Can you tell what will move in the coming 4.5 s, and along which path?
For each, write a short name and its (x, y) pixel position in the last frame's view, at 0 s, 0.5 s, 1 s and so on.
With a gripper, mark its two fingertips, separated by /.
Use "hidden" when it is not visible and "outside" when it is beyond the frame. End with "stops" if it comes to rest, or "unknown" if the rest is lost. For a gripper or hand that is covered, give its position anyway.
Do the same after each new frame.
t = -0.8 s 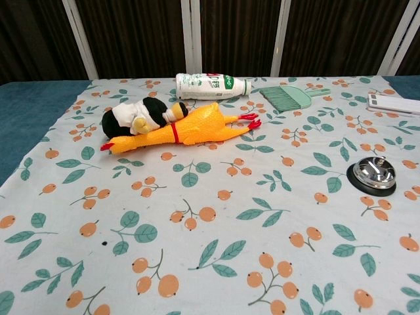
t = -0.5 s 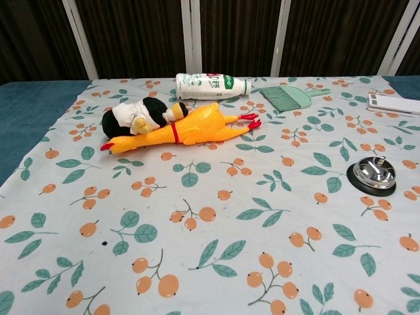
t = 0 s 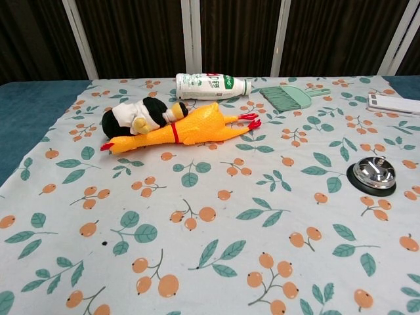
orange-tipped robot gripper: outside outside (366, 127)/(367, 124) (340, 128)/(341, 126) (335, 136)/(336, 134) (337, 145)/(338, 142) (339, 151)/(340, 148) (338, 142)/(339, 139) (360, 101)/(362, 98) (415, 66)/(417, 64)

